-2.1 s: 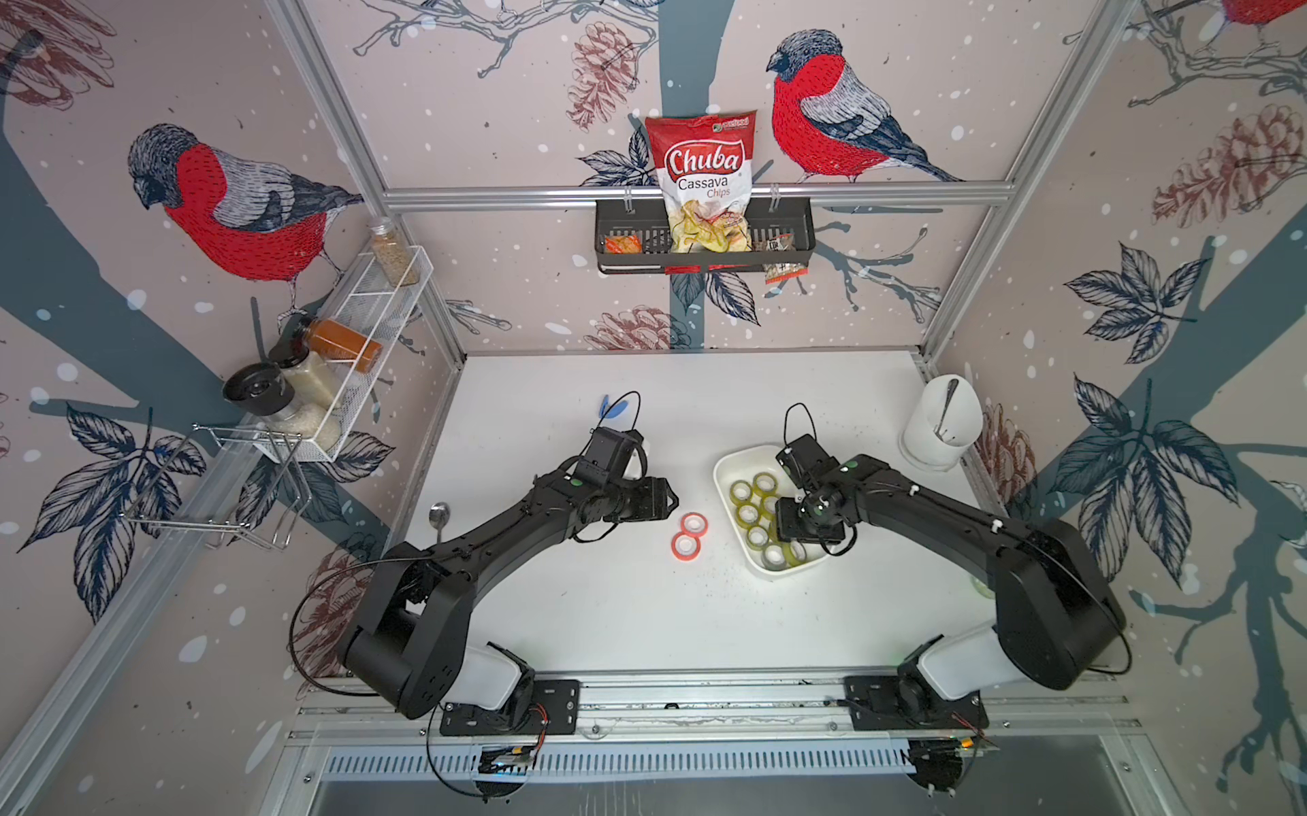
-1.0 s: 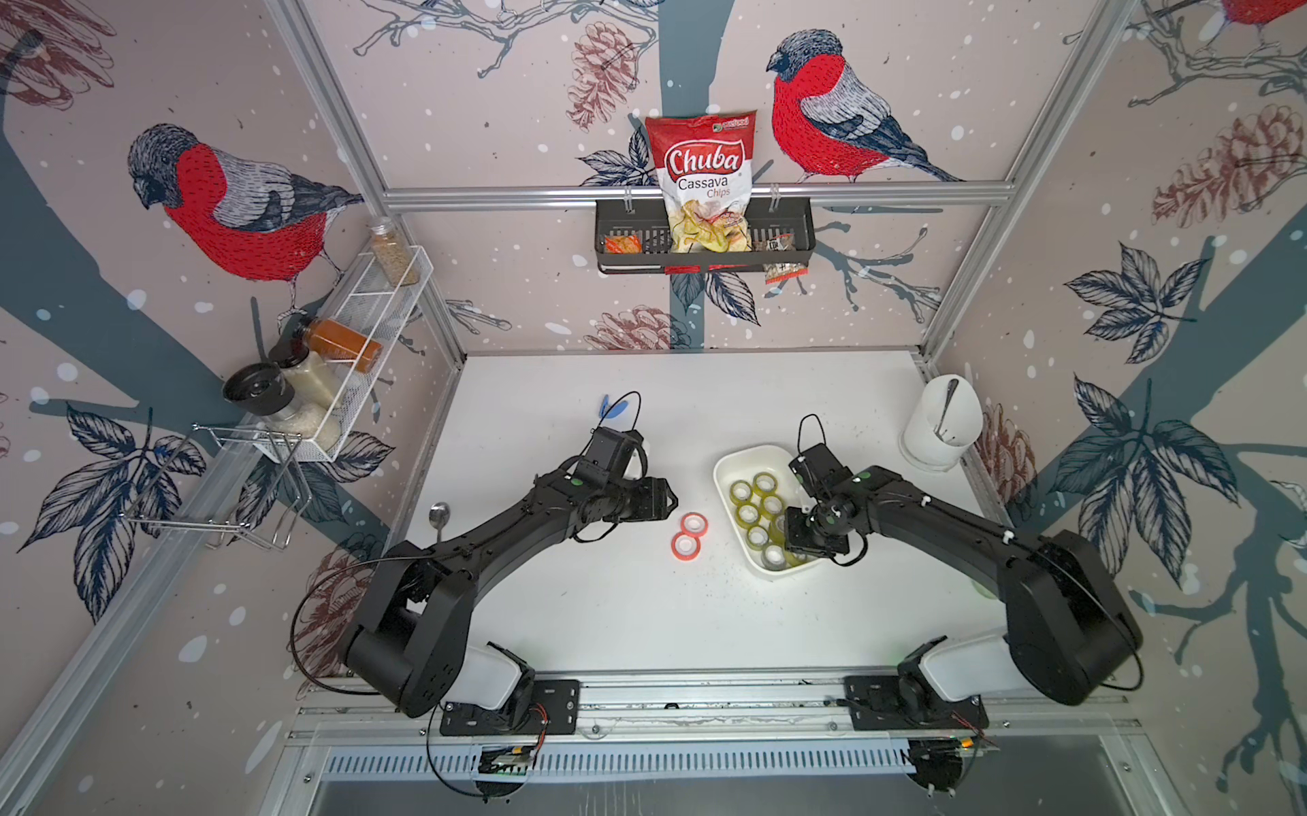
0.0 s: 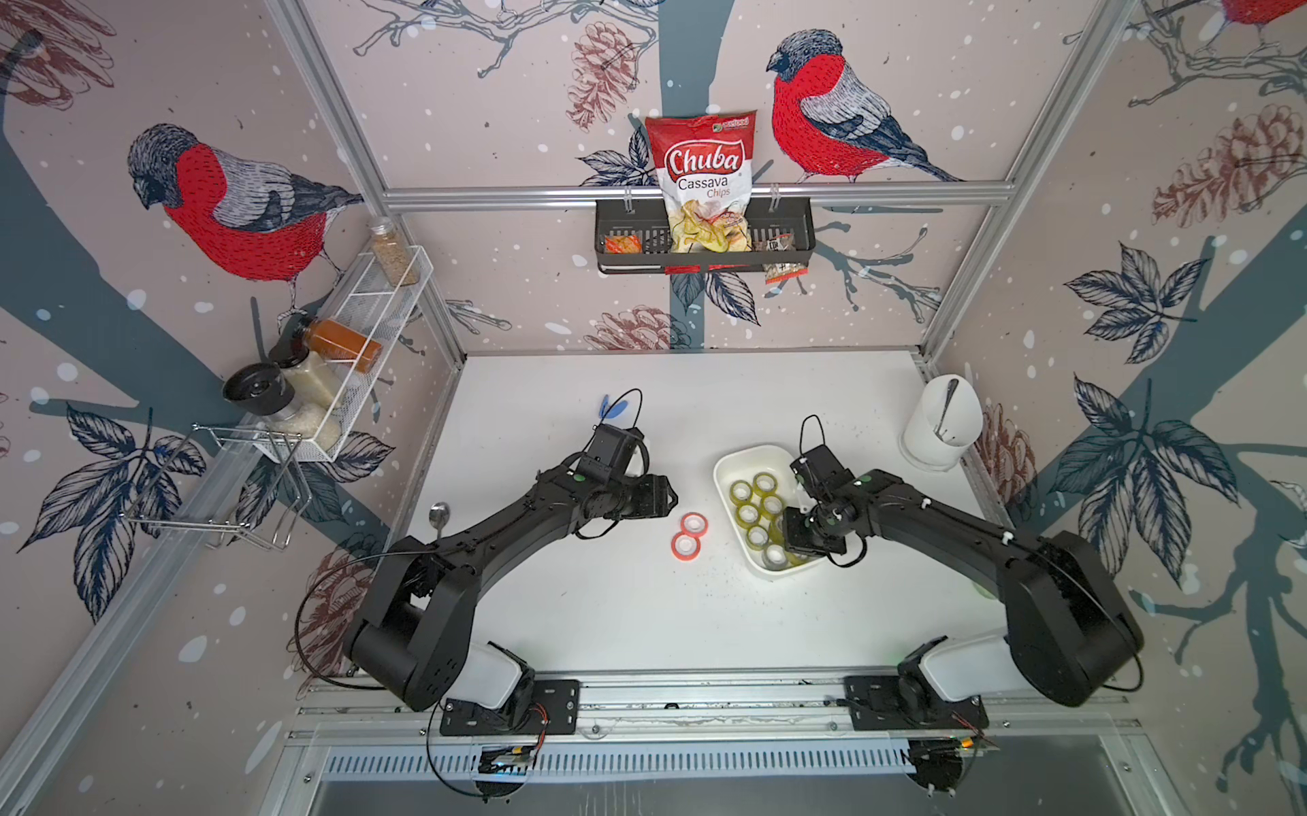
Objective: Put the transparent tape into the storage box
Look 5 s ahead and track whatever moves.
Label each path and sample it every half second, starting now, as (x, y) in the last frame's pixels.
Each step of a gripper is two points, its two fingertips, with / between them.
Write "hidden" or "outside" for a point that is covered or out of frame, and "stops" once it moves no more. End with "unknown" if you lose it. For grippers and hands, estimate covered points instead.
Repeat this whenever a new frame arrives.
robot's left gripper: (647, 503)/(676, 501) (647, 504)/(676, 501) (647, 504)/(676, 501) (640, 494)/(672, 492) (623, 495)/(656, 490) (608, 508)/(639, 501) (601, 513)/(632, 506) stops
robot's right gripper: (787, 547)/(791, 548) (796, 546)/(800, 546) (791, 534)/(807, 536) (791, 507)/(813, 510) (752, 502)/(775, 498) (689, 508)/(715, 497) (675, 524)/(707, 515) stops

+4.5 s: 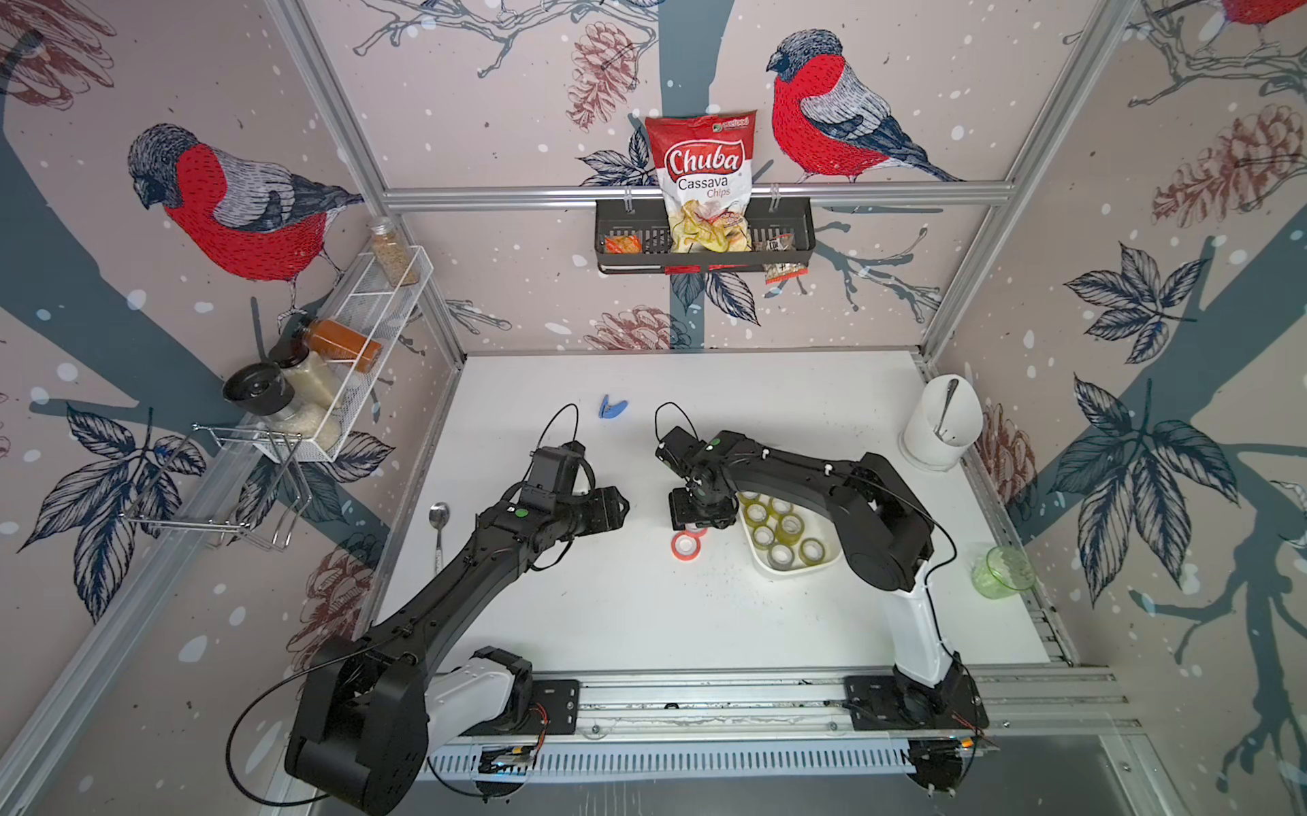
red-cored tape roll: (694, 524) (696, 522) (696, 488) (745, 490) (759, 489) (752, 486) (752, 486) hidden hidden hidden hidden
robot's right gripper: (678, 527)/(710, 524) (679, 524)/(705, 522) (683, 485)/(710, 485) (748, 490)/(775, 493) (750, 483)/(774, 485) (744, 477)/(773, 480) (719, 487)/(751, 484) (673, 538)/(712, 524) (667, 552)/(705, 539) (669, 547)/(699, 536) (672, 540)/(698, 531)

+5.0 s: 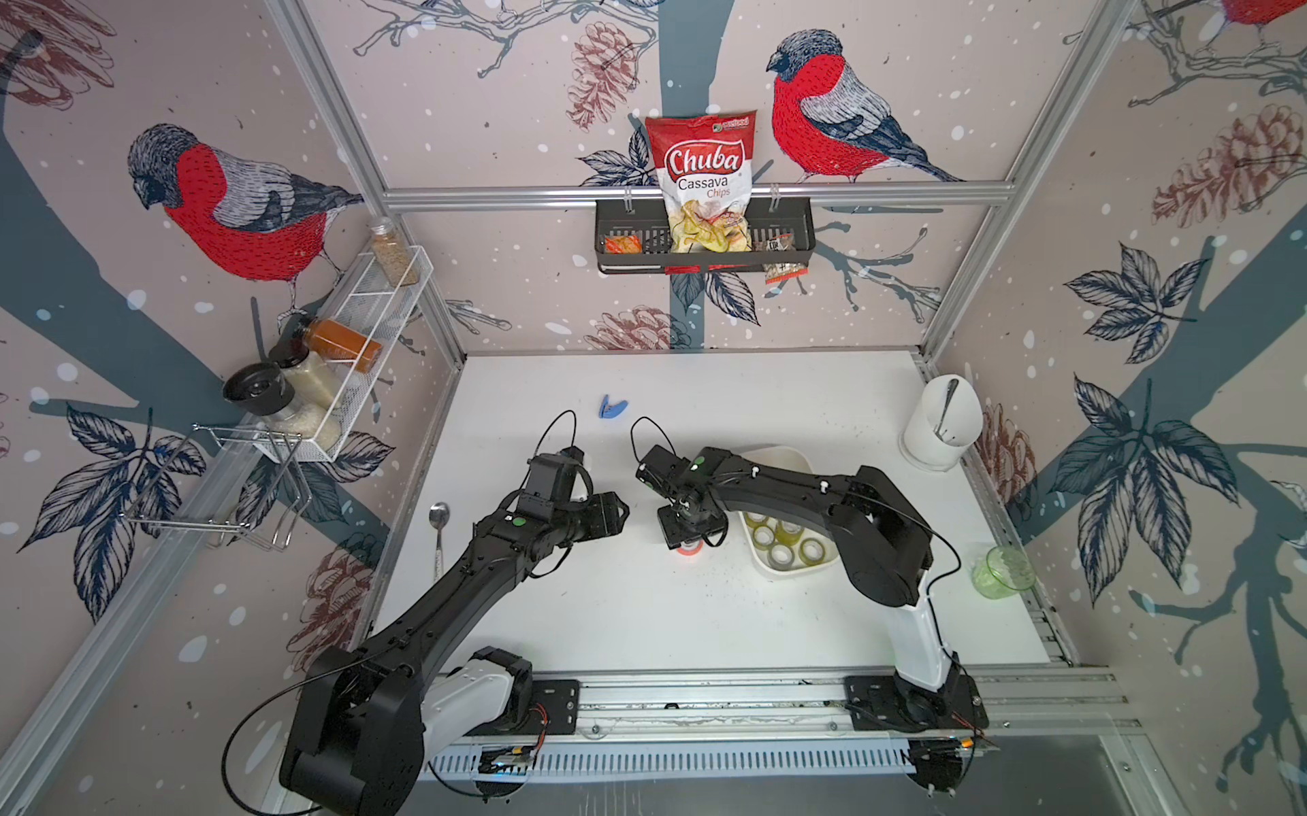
red-cored tape roll: (688, 543) (719, 517) (749, 492) (772, 500) (774, 503) (774, 504) (774, 504) (770, 501) (760, 508) stops
robot's right gripper: (672, 540)/(698, 531) (688, 498)/(715, 494) (736, 484)/(762, 484) (760, 472)/(783, 475) (757, 501)/(788, 502) (759, 501)/(791, 499) (763, 504)/(788, 503) (756, 489)/(782, 487) (744, 505)/(769, 502) (738, 489)/(772, 487) (756, 462)/(800, 465)

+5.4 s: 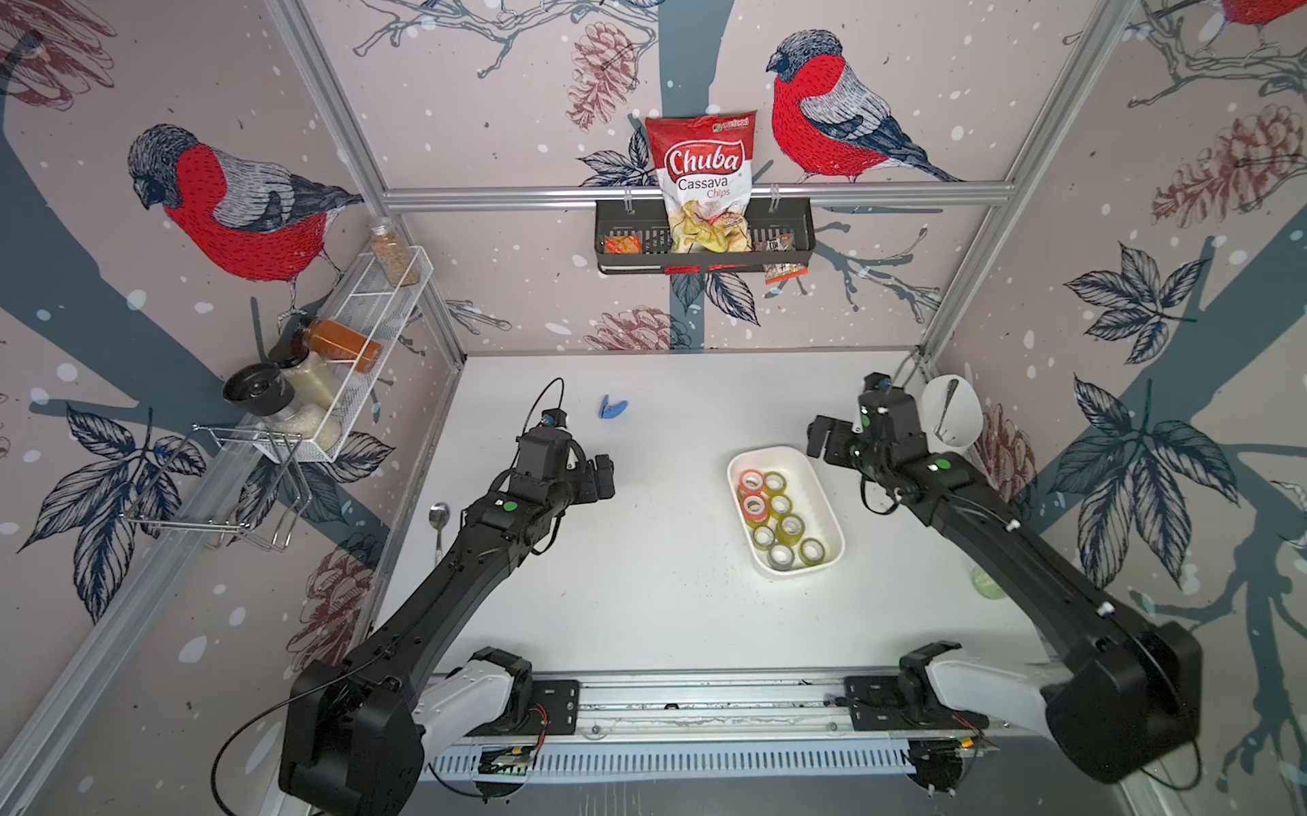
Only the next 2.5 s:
robot's left gripper: (563, 471)/(611, 465) (490, 469)/(541, 461) (476, 474)/(525, 466) (479, 463)/(528, 456) (500, 456)/(547, 451) (507, 465)/(554, 460)
robot's right gripper: (811, 429)/(861, 440) (873, 449)/(925, 460) (883, 472)/(935, 484) (880, 462)/(931, 473) (874, 452)/(924, 463) (876, 448)/(926, 463)

